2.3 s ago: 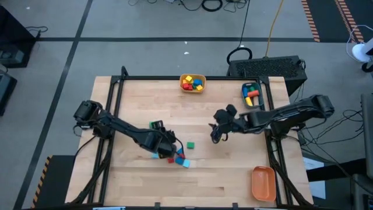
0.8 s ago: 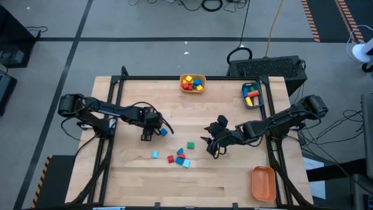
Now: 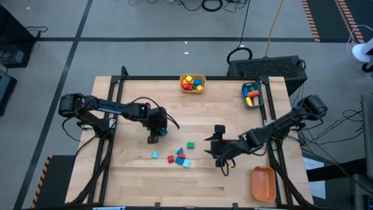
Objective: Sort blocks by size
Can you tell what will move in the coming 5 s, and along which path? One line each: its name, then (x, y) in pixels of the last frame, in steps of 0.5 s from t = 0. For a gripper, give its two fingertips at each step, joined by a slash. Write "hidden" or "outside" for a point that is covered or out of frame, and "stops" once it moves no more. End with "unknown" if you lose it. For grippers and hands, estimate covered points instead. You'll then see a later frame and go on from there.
green cube: (163, 132) (175, 139) (187, 146) (199, 153) (200, 154) (201, 155) (207, 156) (224, 162) (238, 170) hidden hidden
robot's left gripper: (161, 131)/(161, 135) (177, 139)/(176, 144) (190, 147)/(188, 152) (200, 152)/(198, 156) (202, 154)/(200, 158) (204, 153)/(202, 158) (201, 150)/(199, 155) (196, 146)/(195, 153) (195, 143)/(194, 150) (195, 141)/(194, 148) (195, 140)/(194, 146)
robot's right gripper: (204, 150)/(204, 141) (203, 154)/(202, 144) (199, 154)/(197, 145) (201, 156)/(199, 147) (201, 158)/(199, 153) (200, 158)/(199, 153) (204, 158)/(203, 155) (225, 162)/(224, 159) (246, 180)/(246, 177) (261, 185)/(261, 182) (262, 181)/(263, 175)

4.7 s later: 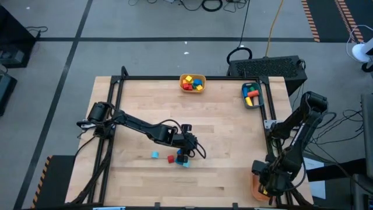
green cube: hidden hidden hidden hidden hidden (191, 145) (191, 145) (191, 145) (200, 152) (212, 161) (224, 169)
robot's left gripper: (195, 141)/(194, 148) (195, 139)/(194, 146) (195, 139)/(194, 145) (187, 142)/(186, 149) (181, 142)/(180, 149) stops
robot's right gripper: (262, 183)/(263, 179) (264, 183)/(266, 176) (245, 174)/(245, 168) (218, 154)/(220, 146) (201, 148)/(204, 137) (193, 149)/(195, 139) (187, 151)/(188, 141) (189, 149)/(189, 144) (198, 155)/(198, 151) (209, 162)/(209, 157) (224, 171)/(224, 166)

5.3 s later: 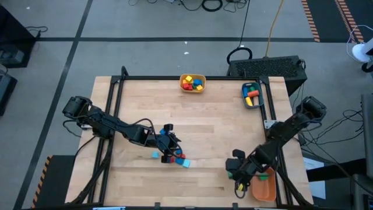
green cube: (231, 174) (241, 180) (258, 187) hidden hidden hidden hidden hidden hidden hidden hidden
robot's left gripper: (181, 141)/(181, 148) (181, 141)/(181, 148) (181, 142)/(181, 149) (181, 142)/(181, 149) (181, 142)/(181, 149) (181, 142)/(181, 149) (175, 142)/(175, 149) (162, 132)/(162, 139) (163, 128)/(161, 134) stops
robot's right gripper: (230, 178)/(229, 173) (240, 185)/(240, 180) (257, 191)/(258, 186) (259, 190)/(261, 185) (258, 184)/(260, 178) (259, 182)/(261, 176) (258, 179)/(261, 169) (237, 170)/(239, 160) (225, 172)/(226, 162) stops

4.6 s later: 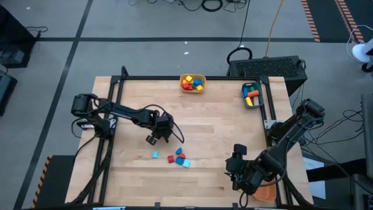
dark blue block: hidden hidden (184, 138) (188, 140) (192, 142) (194, 145) (195, 145) hidden hidden hidden hidden
robot's left gripper: (166, 129)/(163, 134) (166, 130)/(165, 134) (181, 134)/(181, 137) (192, 140)/(191, 144) (194, 143)/(193, 146) (197, 146)/(196, 149) (197, 147)/(196, 151) (196, 146)/(195, 150) (195, 143)/(195, 148) (197, 136)/(196, 141) (197, 135)/(197, 140)
robot's right gripper: (225, 172)/(225, 162) (222, 170)/(223, 160) (208, 157)/(211, 147) (200, 154)/(199, 145) (197, 147)/(194, 140) (196, 149)/(193, 142) (196, 149)/(194, 145) (204, 151)/(202, 147) (225, 171)/(223, 165) (246, 174)/(245, 169) (260, 181)/(260, 176)

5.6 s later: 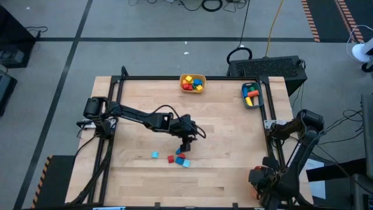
robot's left gripper: (197, 134)/(197, 139) (197, 133)/(197, 138) (197, 133)/(197, 138) (195, 135)/(196, 139) (172, 148)/(171, 153) (155, 154)/(155, 160) (152, 146)/(152, 157) (154, 145)/(152, 155) (159, 148)/(156, 157) (156, 150)/(155, 157) (161, 150)/(160, 155)
robot's right gripper: (260, 180)/(261, 174) (258, 177)/(261, 169) (241, 165)/(245, 159) (228, 158)/(232, 152) (217, 153)/(221, 147) (212, 154)/(215, 148) (211, 156)/(214, 150) (210, 156)/(214, 150) (210, 156)/(213, 150) (209, 157)/(212, 150) (205, 161)/(207, 155)

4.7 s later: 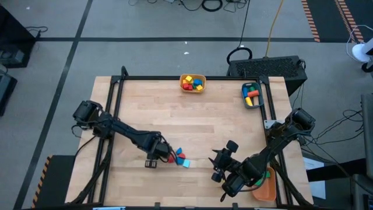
light blue cube: hidden hidden hidden (185, 160) (191, 162) (203, 166) (216, 170) (231, 175) hidden hidden hidden
robot's left gripper: (157, 149)/(156, 154) (166, 151)/(166, 156) (183, 157)/(182, 161) (187, 158)/(185, 162) (188, 157)/(185, 163) (182, 155)/(179, 163) (177, 154)/(175, 163) (179, 145)/(178, 154) (181, 141)/(181, 151) stops
robot's right gripper: (209, 157)/(212, 151) (199, 164)/(200, 157) (189, 163)/(189, 157) (184, 163)/(183, 157) (183, 161)/(183, 159) (197, 162)/(196, 160) (213, 171)/(213, 168) (229, 175)/(229, 172) (240, 179)/(240, 177) (259, 186)/(259, 184) (266, 190)/(267, 188)

